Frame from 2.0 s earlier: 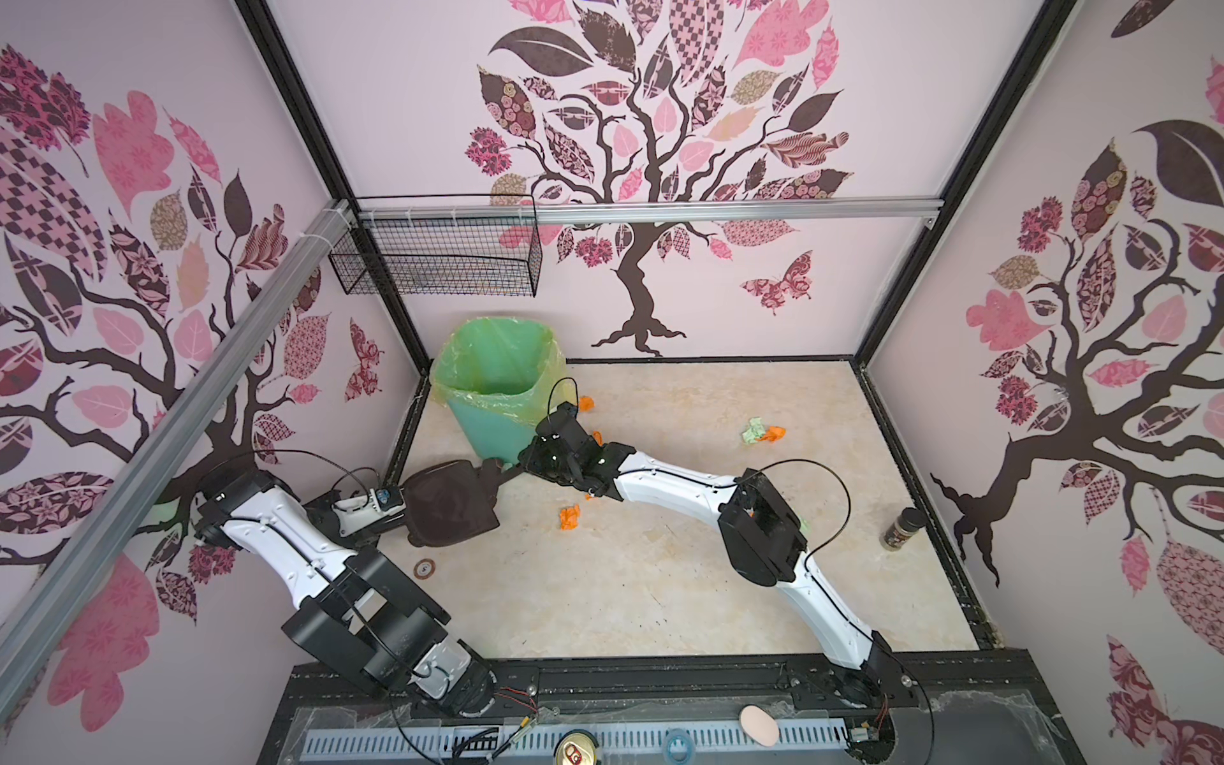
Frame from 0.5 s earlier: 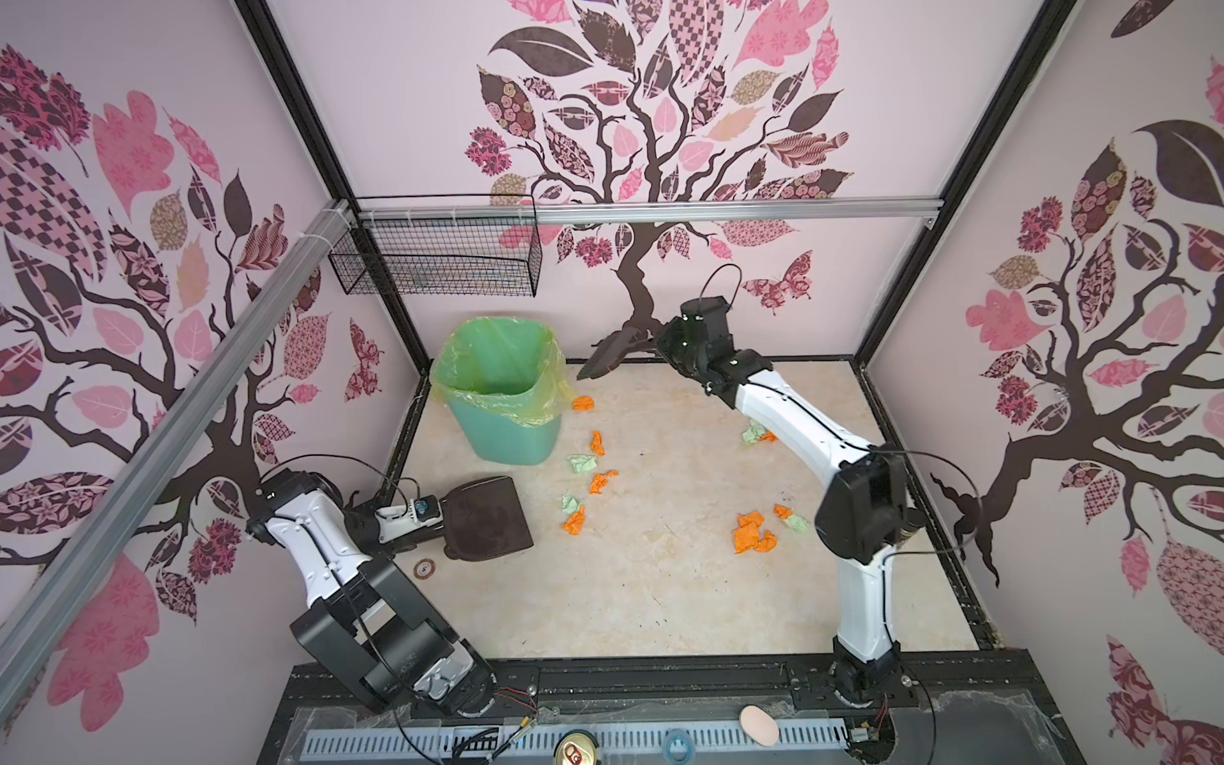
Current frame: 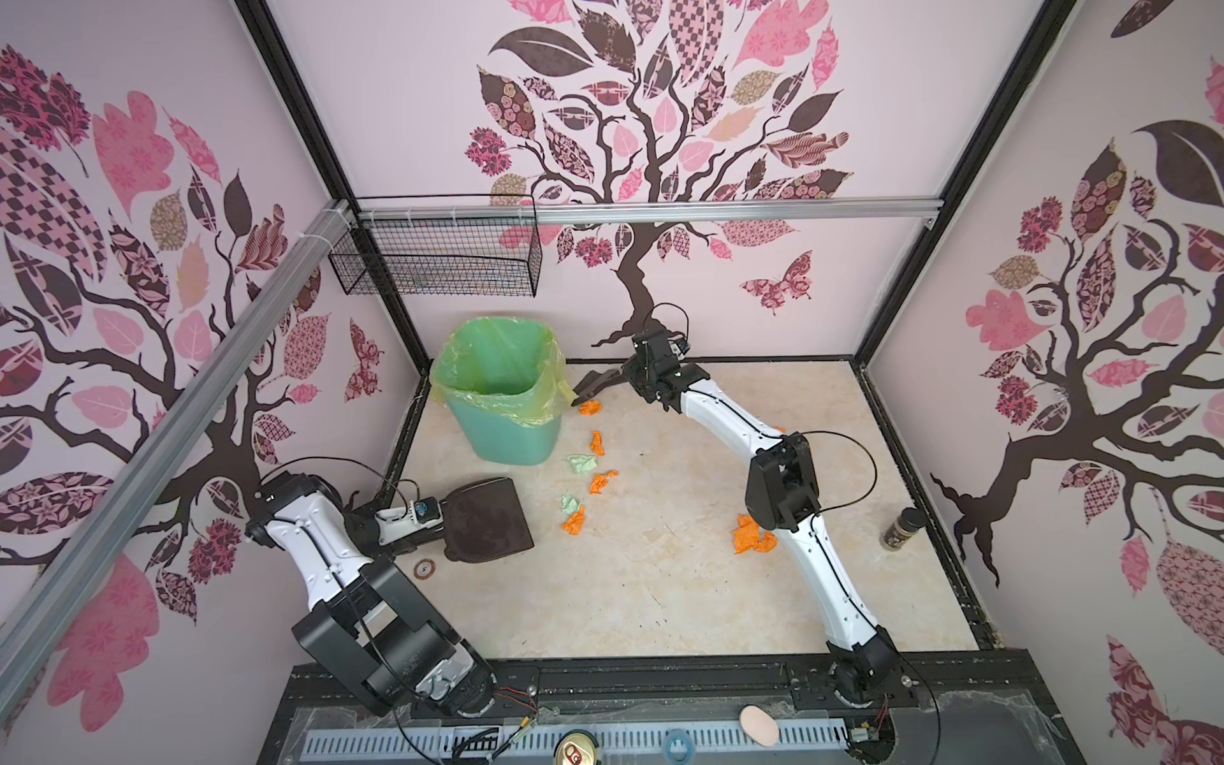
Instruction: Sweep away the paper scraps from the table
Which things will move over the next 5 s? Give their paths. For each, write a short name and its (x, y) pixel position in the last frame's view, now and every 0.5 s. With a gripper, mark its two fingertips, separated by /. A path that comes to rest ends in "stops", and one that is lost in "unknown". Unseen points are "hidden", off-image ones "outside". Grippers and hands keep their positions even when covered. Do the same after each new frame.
dark brown dustpan: (478, 520) (483, 523) (495, 534) (505, 537) (511, 530) (518, 526) (524, 524) (531, 523) stops
dark hand brush: (602, 382) (614, 420) (628, 399) (673, 394) (704, 419) (686, 426) (652, 451) (617, 477) (588, 504) (603, 509) (633, 507)
orange paper scrap: (589, 407) (624, 431) (646, 448) (646, 449) (646, 449) (646, 449) (628, 473) (608, 499) (587, 525) stops
orange paper scrap: (597, 444) (609, 461) (624, 476) (627, 476) (627, 476) (627, 476) (611, 485) (593, 495) (572, 511) stops
orange paper scrap: (600, 480) (600, 483) (604, 491) (606, 495) (606, 495) (606, 495) (601, 506) (596, 517) (587, 536) stops
green paper scrap: (583, 463) (581, 470) (579, 476) (579, 476) (579, 476) (579, 476) hidden hidden hidden hidden (549, 490)
green paper scrap: (570, 505) (570, 505) (570, 505) (570, 505) (570, 505) (570, 505) (568, 506) (565, 508) (553, 521) stops
robot's left gripper: (408, 535)/(410, 547) (410, 537)/(413, 550) (430, 544)/(431, 556) (447, 537)/(446, 549) (446, 532)/(446, 544) (456, 534)/(457, 546) (463, 529)/(465, 541) (471, 529)/(472, 540) stops
robot's right gripper: (629, 367)/(635, 374) (644, 401)/(651, 408) (669, 413)/(678, 417) (676, 330)/(689, 326) (675, 385)/(684, 377) (652, 392)/(660, 383) (616, 423)/(622, 414) (575, 452)/(583, 442) (548, 479)/(556, 469) (551, 457)/(561, 447) (611, 448)/(622, 441)

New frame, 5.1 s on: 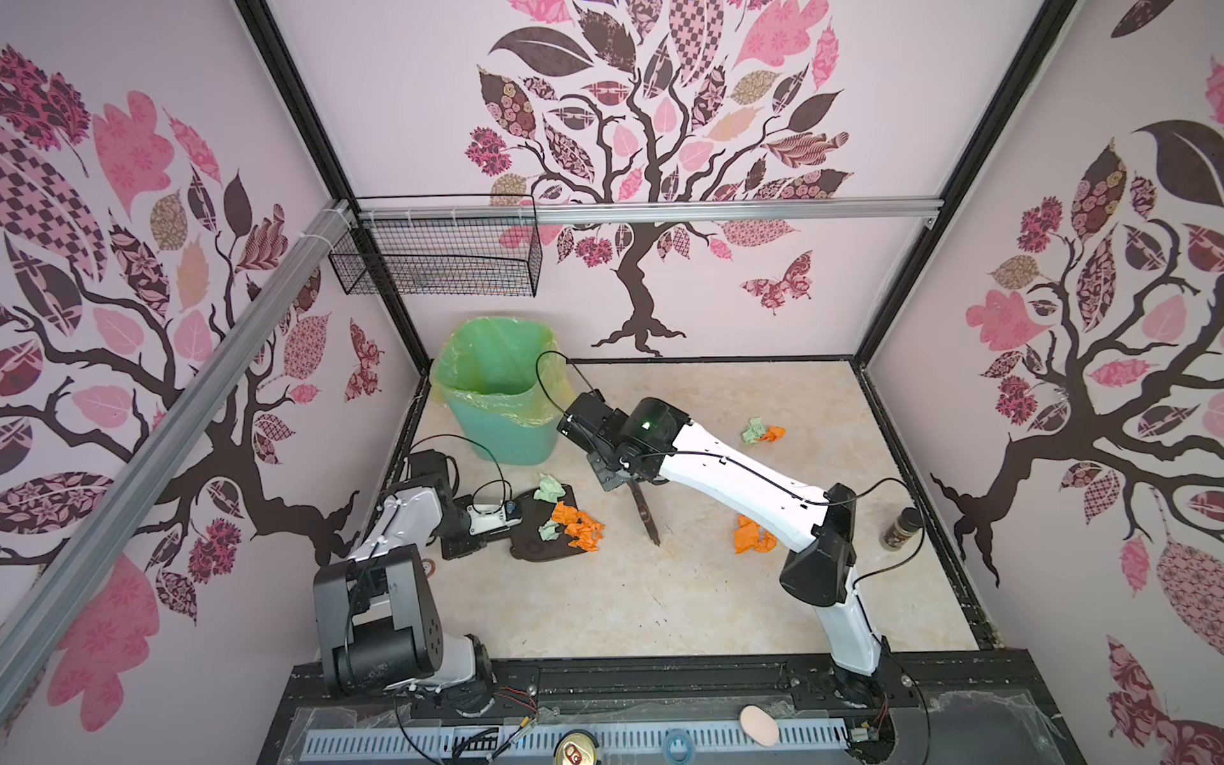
dark brown dustpan: (539, 522) (539, 522) (540, 522) (543, 520) (547, 509) (541, 491) (534, 472) (527, 449) (516, 413) (501, 378) (489, 360)
dark hand brush: (641, 507) (592, 514) (576, 509) (608, 495) (637, 490) (646, 494) (656, 497) (663, 502) (665, 505) (661, 507) (657, 513)
orange paper scrap: (589, 526) (570, 528) (558, 527) (570, 519) (575, 509) (571, 495) (566, 481) (560, 461) (552, 426) (534, 390) (521, 370)
orange paper scrap: (566, 514) (556, 511) (548, 506) (554, 503) (559, 493) (554, 476) (547, 458) (541, 435) (533, 399) (515, 366) (504, 348)
orange paper scrap: (585, 541) (571, 541) (561, 540) (570, 535) (575, 526) (595, 523) (618, 521) (631, 520) stops
orange paper scrap: (578, 530) (559, 530) (545, 527) (552, 522) (556, 514) (551, 499) (545, 484) (539, 462) (529, 426) (514, 392) (502, 373)
green paper scrap: (549, 490) (543, 488) (540, 485) (545, 482) (548, 470) (543, 451) (536, 432) (529, 409) (520, 373) (502, 341) (487, 323)
green paper scrap: (549, 530) (537, 529) (527, 526) (529, 522) (533, 513) (526, 495) (518, 477) (510, 454) (501, 417) (485, 382) (474, 362)
robot's left gripper: (480, 532)/(481, 543) (480, 531)/(482, 542) (480, 530)/(481, 542) (481, 528)/(482, 540) (483, 519)/(485, 530) (474, 501)/(476, 514) (468, 491)/(471, 504) (449, 465)/(452, 479) (437, 424)/(439, 437) (422, 390)/(424, 402) (412, 368)/(416, 380)
robot's right gripper: (615, 462)/(626, 455) (569, 470)/(582, 465) (559, 462)/(572, 457) (594, 436)/(607, 431) (623, 443)/(635, 438) (645, 447)/(658, 443) (655, 448)/(668, 444) (655, 453)/(668, 449) (660, 457)/(673, 453) (658, 461)/(671, 457) (655, 467)/(667, 463)

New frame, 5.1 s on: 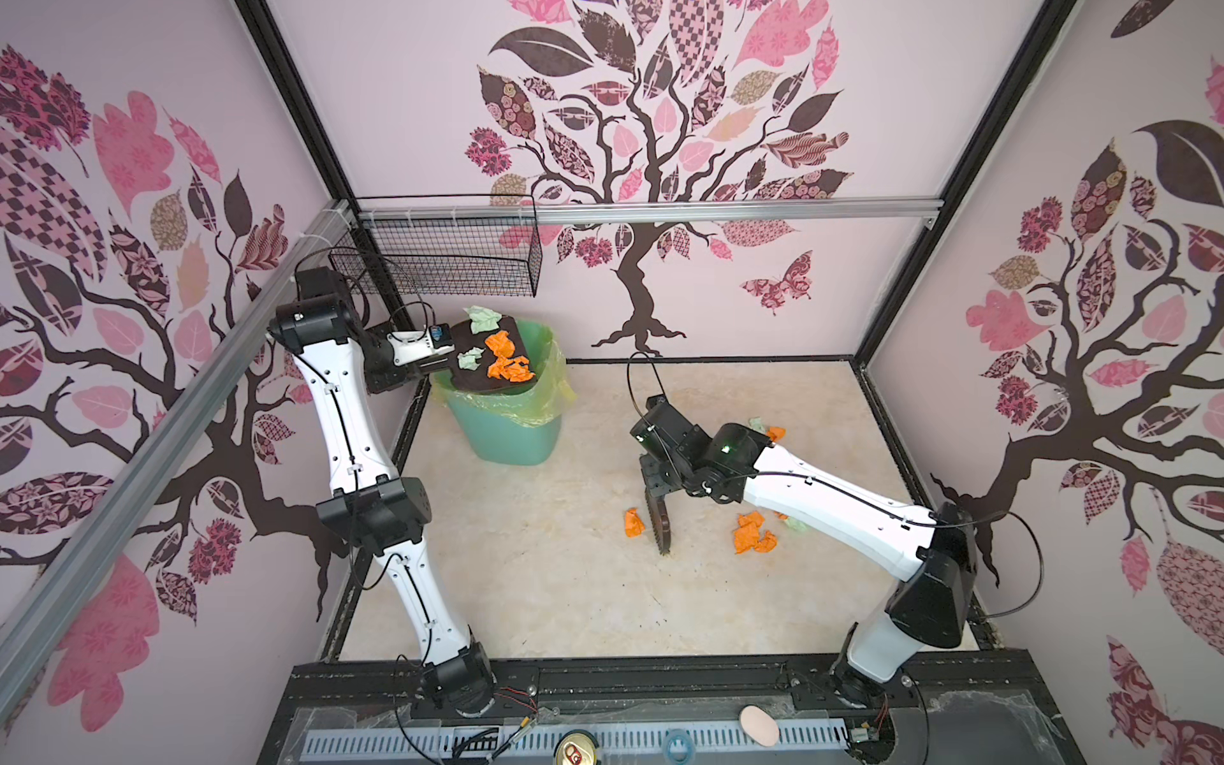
dark brown dustpan: (486, 356) (481, 356) (465, 347) (469, 325) (530, 479) (544, 538) stops
dark hand brush: (656, 514) (651, 514) (649, 514) (653, 514) (695, 435) (750, 399) (762, 417) (745, 453) (685, 497) (684, 440) (672, 449)
orange paper scrap: (501, 344) (523, 366) hidden hidden hidden hidden hidden hidden hidden hidden hidden
green paper scrap: (484, 319) (513, 338) hidden hidden hidden hidden hidden hidden hidden hidden hidden
green paper scrap: (753, 432) (753, 432) (753, 432) (753, 432) (753, 432) (753, 432) (753, 432) hidden hidden (665, 492) hidden
orange paper scrap: (773, 434) (773, 434) (773, 434) (773, 434) hidden (773, 434) (765, 438) (740, 451) hidden (679, 516) (679, 516)
robot's left gripper: (407, 364)/(411, 375) (403, 346)/(403, 359) (390, 328)/(389, 342) (363, 321)/(368, 337) (461, 512)/(464, 526) (479, 551)/(481, 563) stops
robot's right gripper: (654, 467)/(666, 463) (648, 466)/(660, 462) (647, 466)/(659, 462) (650, 466)/(662, 462) (694, 408)/(708, 404) (761, 364)/(770, 357) (741, 400)/(748, 393) (706, 427)/(713, 418) (657, 497)/(661, 485) (662, 430)/(667, 419) (638, 461)/(639, 450)

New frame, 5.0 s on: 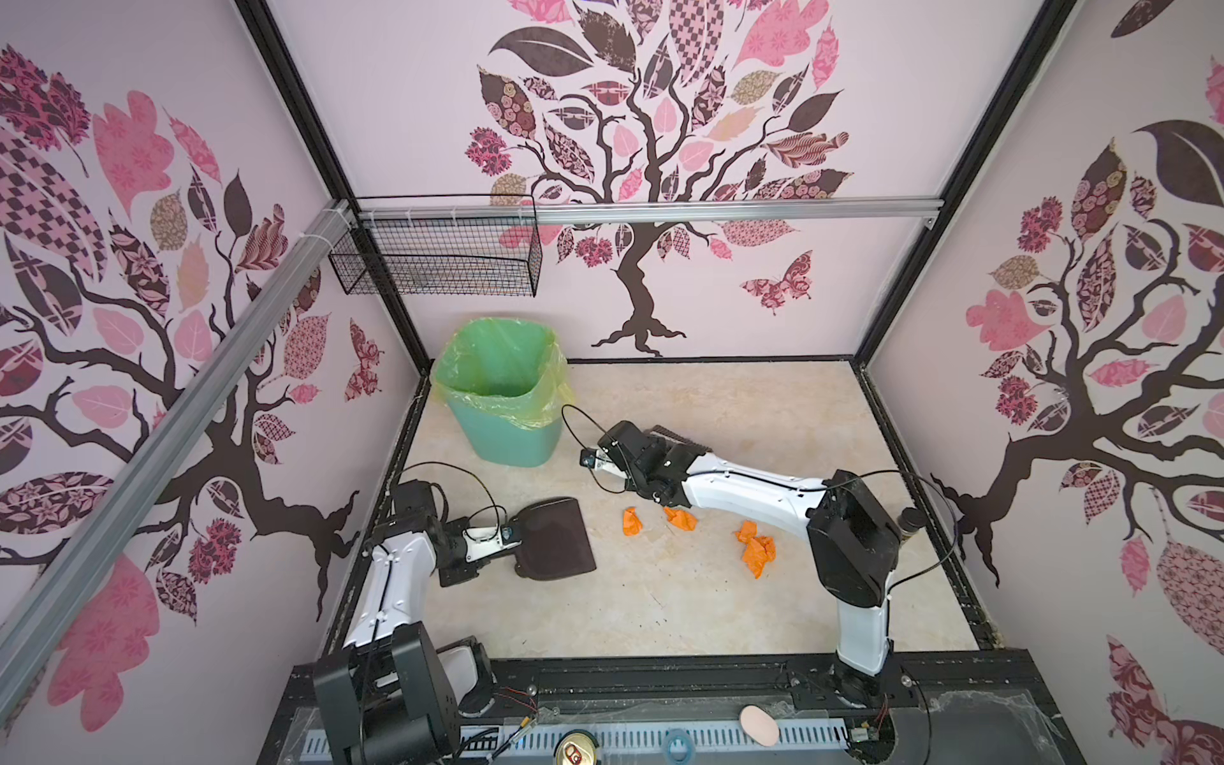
dark brown dustpan: (547, 539) (549, 539) (562, 545) (561, 532) (563, 527) (571, 530) stops
dark hand brush: (673, 446) (660, 493) (771, 472) (776, 521) (737, 535) (678, 516) (671, 473) (663, 427) (643, 459) (630, 487) (658, 501)
orange paper scrap: (631, 520) hidden (631, 520) (631, 520) (631, 520) (620, 523) (604, 528) (597, 530) stops
green paper scrap: hidden hidden (658, 492) (658, 492) (655, 492) (642, 487) (632, 485) (627, 484) hidden hidden hidden
orange paper scrap: (679, 516) hidden (679, 516) (679, 516) (673, 516) (643, 518) (626, 517) (618, 517) (618, 519) (616, 526) (614, 534)
small orange paper scrap: hidden (782, 511) (782, 511) hidden hidden hidden (717, 493) (717, 493) hidden hidden hidden
green paper scrap: hidden hidden (796, 522) (792, 526) hidden hidden (643, 507) (643, 508) (644, 512) (645, 522) (646, 534)
orange paper scrap: (746, 532) hidden (746, 532) (746, 532) (713, 525) (656, 514) (635, 510) (626, 510) (627, 515) (626, 523) (624, 530)
orange paper scrap: (755, 560) (755, 560) (755, 560) (755, 560) (726, 560) (673, 559) (652, 560) stops
orange paper scrap: (765, 547) hidden (765, 547) (764, 547) (724, 541) (664, 532) (644, 532) (635, 532) (635, 532) (634, 539) (633, 549)
robot's left gripper: (483, 548)/(485, 560) (485, 548)/(486, 560) (502, 544)/(502, 556) (500, 525)/(501, 536) (501, 525)/(502, 536) (514, 527)/(514, 539) stops
robot's right gripper: (638, 458)/(639, 447) (626, 509)/(626, 496) (735, 436)/(746, 428) (765, 500)/(777, 494) (703, 492)/(714, 486) (645, 476)/(657, 471) (627, 443)/(640, 437) (634, 423)/(639, 411) (597, 457)/(598, 445) (597, 507)/(595, 494) (672, 412)/(682, 402)

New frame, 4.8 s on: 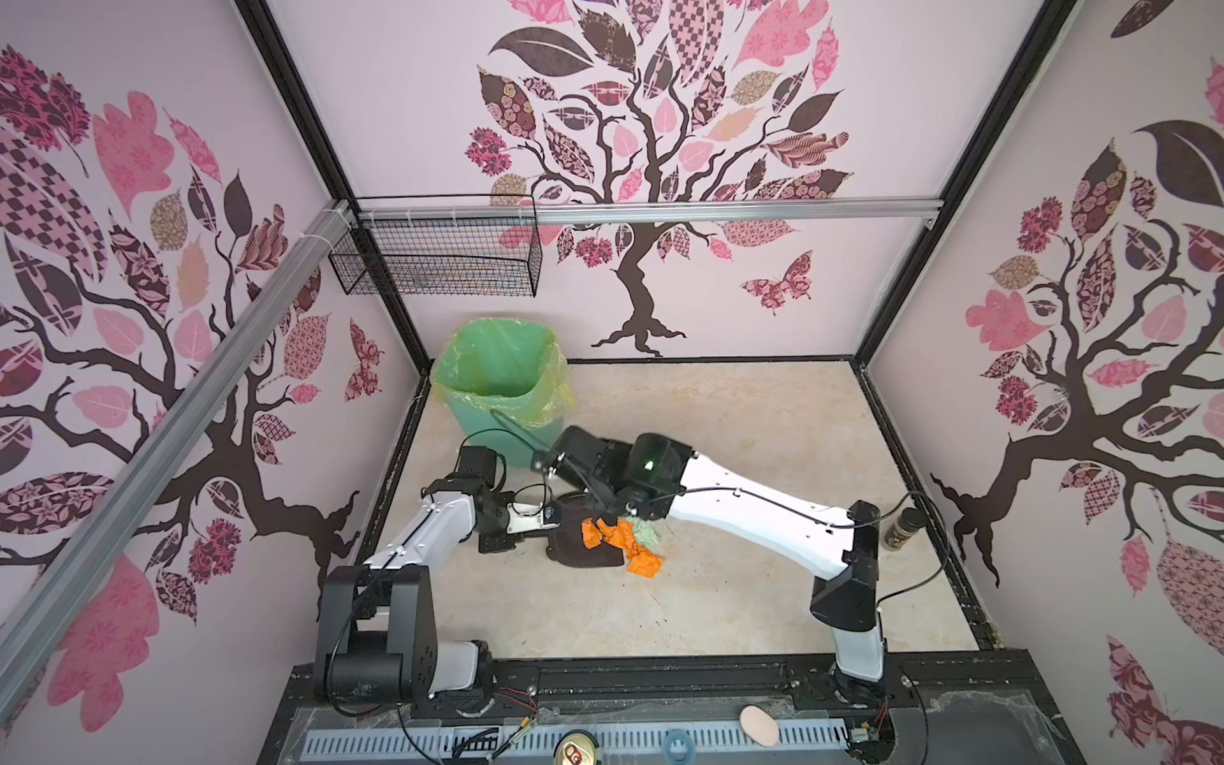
dark brown dustpan: (578, 530) (579, 531) (579, 532) (579, 533) (579, 534) (569, 548) (562, 569) (564, 581) (566, 578) (569, 570) (572, 548)
dark hand brush: (629, 499) (700, 503) (696, 510) (635, 518) (644, 526) (670, 544) (675, 556) (644, 561) (605, 566) (622, 549) (688, 539)
orange paper scrap: (593, 534) (593, 535) (593, 535) (584, 537) (574, 539) (562, 553) (555, 574) (555, 586) (554, 582) (553, 574) (555, 553)
green paper scrap: hidden hidden (628, 509) (613, 508) (600, 509) (591, 521) (587, 540) (586, 553) (581, 551) (579, 542) (579, 520)
orange paper scrap: (614, 534) (614, 535) (613, 536) (598, 541) (581, 545) (571, 559) (564, 580) (563, 592) (562, 589) (561, 580) (562, 558)
small orange paper scrap: hidden hidden (679, 500) (622, 511) (606, 516) (599, 531) (597, 553) (594, 566) (586, 564) (591, 553) (591, 530)
green paper scrap: (646, 534) (646, 534) (645, 534) (627, 537) (610, 541) (601, 557) (596, 580) (590, 599) (579, 605) (579, 595) (584, 574)
orange paper scrap: (624, 530) (624, 530) (623, 531) (605, 545) (585, 560) (574, 575) (566, 598) (563, 611) (558, 607) (555, 597) (559, 576)
orange paper scrap: (645, 564) (645, 564) (645, 564) (634, 577) (622, 591) (622, 591) (622, 591) (615, 597) (602, 606) (602, 595) (606, 571)
orange paper scrap: (633, 549) (633, 549) (633, 549) (633, 557) (633, 566) (633, 566) (633, 566) (618, 569) (590, 572) (585, 561) (583, 541)
robot's left gripper: (519, 526)/(519, 537) (520, 526)/(520, 537) (521, 529)/(521, 541) (522, 530)/(522, 541) (522, 531)/(522, 542) (503, 533)/(502, 544) (501, 553)/(499, 566) (505, 577)/(503, 589) (506, 570)/(504, 582) (510, 566)/(509, 579) (510, 543)/(509, 556)
robot's right gripper: (605, 468)/(608, 454) (726, 465)/(737, 458) (682, 460)/(693, 454) (599, 476)/(611, 469) (614, 471)/(627, 465) (672, 509)/(685, 504) (655, 495)/(669, 491) (627, 509)/(640, 504) (582, 515)/(596, 510) (596, 498)/(610, 493) (679, 487)/(694, 484)

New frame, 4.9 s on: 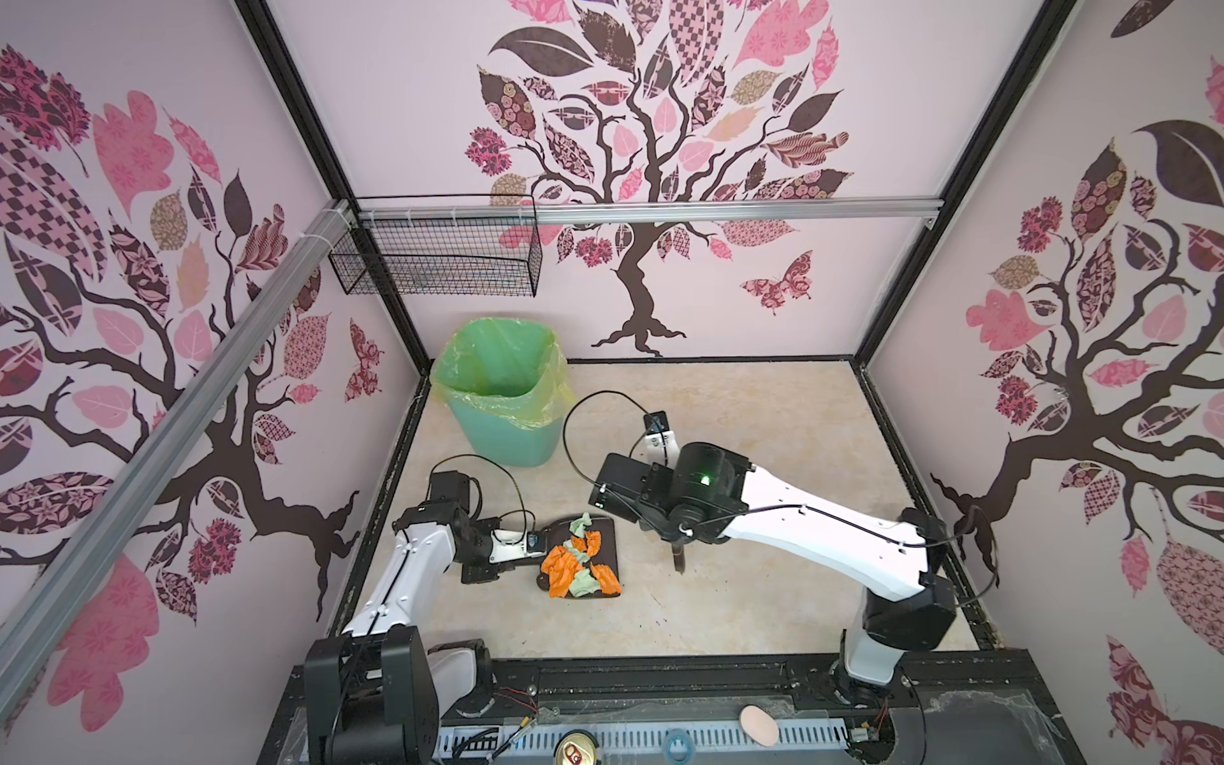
dark brown dustpan: (572, 557) (571, 524) (568, 503) (561, 477) (548, 443) (531, 407) (516, 375) (501, 354) (479, 354) (477, 357) (467, 353)
dark hand brush: (677, 535) (715, 550) (718, 558) (713, 560) (712, 560) (709, 560) (706, 560) (702, 556) stops
orange paper scrap: (555, 560) (553, 529) (548, 507) (540, 481) (526, 448) (508, 413) (495, 383) (486, 360) (460, 363) (469, 365) (472, 363)
green paper scrap: (579, 528) (577, 495) (574, 472) (570, 446) (556, 412) (536, 377) (519, 348) (505, 325) (476, 330) (495, 342) (511, 361)
orange paper scrap: (562, 566) (562, 535) (557, 513) (550, 487) (536, 453) (517, 419) (504, 387) (495, 363) (470, 365) (478, 371) (488, 375)
small orange paper scrap: (591, 539) (591, 504) (589, 482) (585, 456) (571, 422) (552, 386) (535, 358) (520, 335) (492, 336) (502, 351) (530, 375)
green paper scrap: (583, 581) (584, 550) (580, 528) (574, 502) (561, 467) (544, 430) (531, 396) (521, 371) (496, 371) (501, 380) (505, 384)
orange paper scrap: (558, 583) (559, 553) (553, 532) (547, 505) (535, 470) (517, 434) (506, 400) (497, 377) (472, 378) (477, 383) (482, 386)
orange paper scrap: (606, 579) (606, 544) (604, 523) (599, 498) (586, 462) (569, 422) (554, 390) (551, 371) (576, 460) (584, 488) (585, 492)
orange paper scrap: (583, 549) (583, 516) (579, 493) (574, 466) (560, 432) (540, 396) (525, 366) (511, 342) (482, 344) (488, 363) (495, 371)
robot's left gripper: (511, 553)/(510, 565) (508, 525)/(509, 537) (499, 502)/(499, 515) (490, 478)/(490, 491) (480, 449)/(480, 462) (454, 412)/(455, 425) (440, 382)/(442, 394) (429, 362)/(433, 373) (398, 371)/(403, 382) (412, 355)/(414, 367) (396, 325)/(395, 338)
robot's right gripper: (662, 487)/(677, 484) (709, 503)/(723, 501) (707, 507)/(721, 505) (704, 508)/(718, 505) (704, 507)/(718, 505) (701, 506)/(715, 504) (696, 506)/(710, 503) (687, 503)/(700, 500) (680, 502)/(693, 499) stops

